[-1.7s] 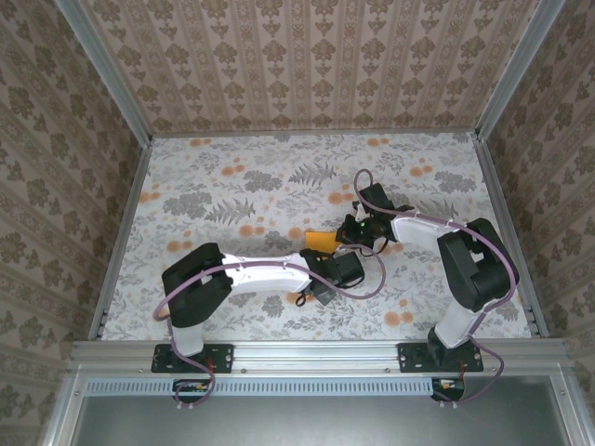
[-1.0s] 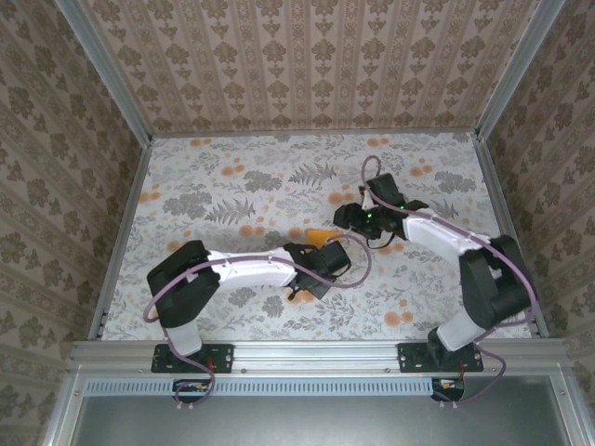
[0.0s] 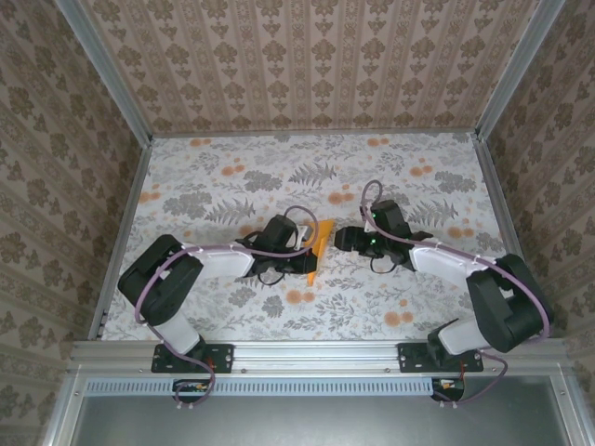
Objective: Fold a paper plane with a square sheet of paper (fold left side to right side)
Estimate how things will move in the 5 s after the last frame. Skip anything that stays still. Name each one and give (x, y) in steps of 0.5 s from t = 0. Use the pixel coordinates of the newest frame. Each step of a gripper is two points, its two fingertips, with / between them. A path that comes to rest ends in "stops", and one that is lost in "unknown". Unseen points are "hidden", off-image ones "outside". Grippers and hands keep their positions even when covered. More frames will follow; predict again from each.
orange paper sheet: (317, 246) (315, 244) (313, 242) (311, 240) stops
robot's left gripper: (316, 265)/(316, 265) (312, 259)/(312, 259) (310, 257)/(310, 257) (309, 258)/(309, 258) (306, 260)/(306, 260) (301, 258)/(307, 255) (304, 250)/(309, 247) (303, 245)/(303, 245) stops
robot's right gripper: (336, 241)/(353, 245) (324, 247)/(339, 251) (317, 239)/(331, 245) (313, 237)/(325, 243) (311, 236)/(323, 242) (311, 236)/(323, 242) (312, 236)/(323, 242) (313, 233)/(326, 240) (307, 213)/(325, 224) (303, 212)/(321, 223) (301, 212)/(320, 223)

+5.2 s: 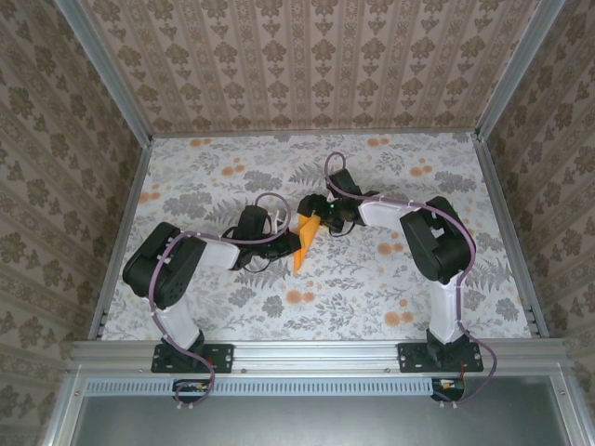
robot's right gripper: (301, 213)/(320, 224) (300, 214)/(321, 224) (300, 214)/(321, 224) (300, 214)/(320, 224) (299, 215)/(320, 224) (299, 215)/(320, 224) (298, 215)/(320, 224) (308, 213)/(322, 219) (307, 227)/(309, 228) (310, 230)/(312, 230) (312, 231)/(312, 231)

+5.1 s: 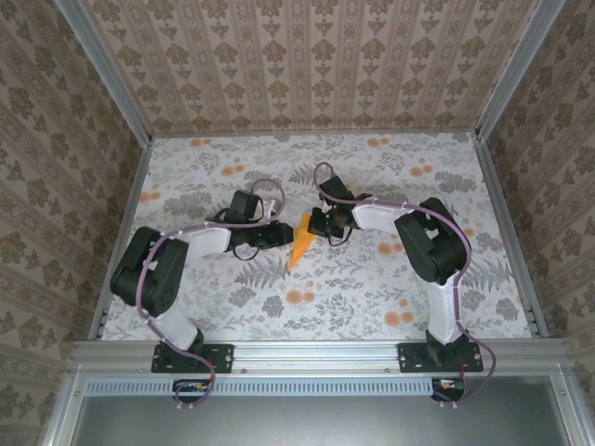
robot's left gripper: (289, 240)/(294, 238) (298, 249)/(302, 248) (299, 257)/(302, 256) stops
robot's right gripper: (312, 231)/(312, 231) (312, 231)/(312, 231) (312, 231)/(312, 231) (312, 231)/(312, 231) (309, 232)/(309, 232) (304, 244)/(304, 244) (307, 245)/(307, 245) (316, 234)/(316, 234) (325, 223)/(325, 223) (338, 210)/(338, 210) (313, 226)/(313, 226)

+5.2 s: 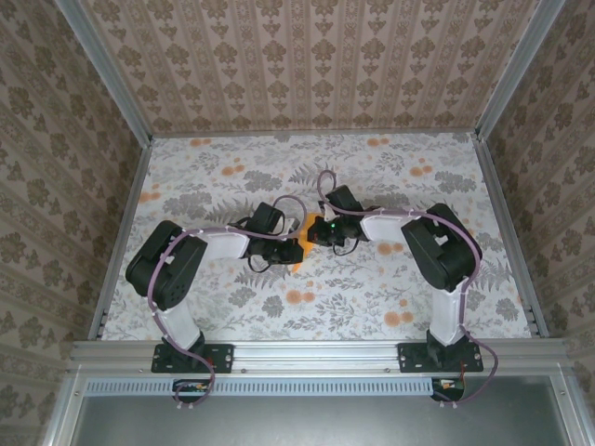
robot's left gripper: (301, 260)/(302, 260) (302, 257)/(305, 257) (301, 269)/(303, 268) (300, 271)/(302, 270) (296, 272)/(297, 272) (300, 261)/(301, 261) (300, 269)/(301, 268) (292, 281)/(293, 281) (274, 248)/(282, 246) (265, 240)/(273, 238) (264, 241)/(272, 239)
robot's right gripper: (308, 239)/(309, 239) (310, 240)/(310, 240) (310, 240)/(310, 240) (310, 240)/(310, 240) (310, 240)/(311, 240) (310, 240)/(311, 240) (311, 240)/(311, 240) (311, 240)/(311, 240) (311, 213)/(326, 216) (304, 237)/(325, 238) (320, 241)/(320, 241)

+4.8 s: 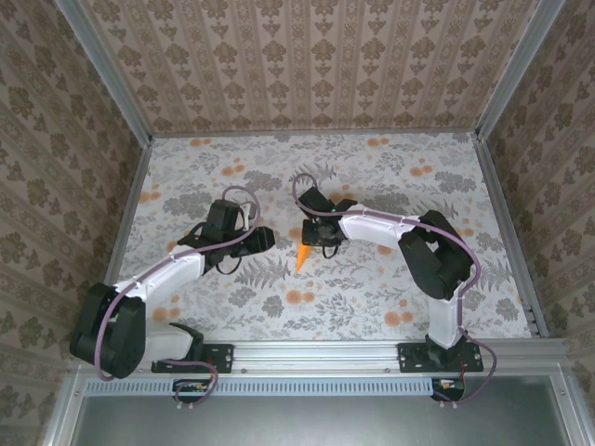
orange paper sheet: (309, 238) (304, 230) (322, 245) (324, 245) (325, 245) (326, 245) (329, 229) (334, 205) stops
robot's left gripper: (264, 240)/(273, 238) (263, 241)/(272, 239) (261, 241)/(271, 239) (254, 235)/(269, 232) (249, 233)/(266, 229) (248, 233)/(264, 228) (243, 228)/(268, 224) (238, 221)/(266, 220) (238, 224)/(265, 223) (233, 223)/(260, 219) (194, 216)/(224, 206)
robot's right gripper: (309, 238)/(320, 239) (314, 232)/(314, 232) (331, 247)/(338, 249) (324, 252)/(344, 249) (319, 259)/(334, 256) (323, 260)/(333, 258) (332, 241)/(333, 241) (338, 212)/(338, 212) (335, 217)/(340, 217) (335, 213)/(344, 213) (365, 202)/(400, 201)

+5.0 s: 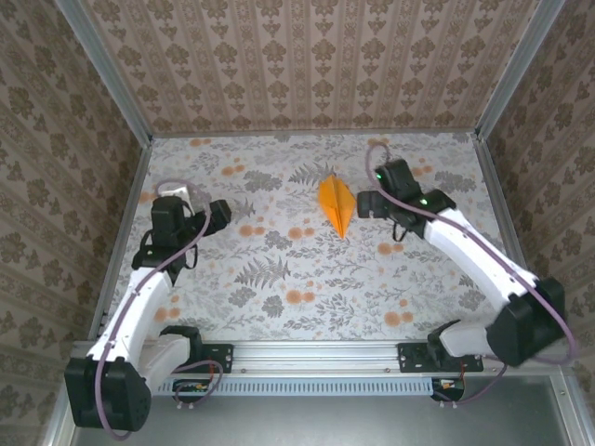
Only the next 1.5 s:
robot's left gripper: (193, 216)/(223, 206) (167, 235)/(200, 227) (176, 215)/(208, 213) (174, 210)/(207, 208)
robot's right gripper: (366, 202)/(402, 201) (405, 216)/(439, 220) (401, 208)/(433, 209) (400, 204)/(433, 206)

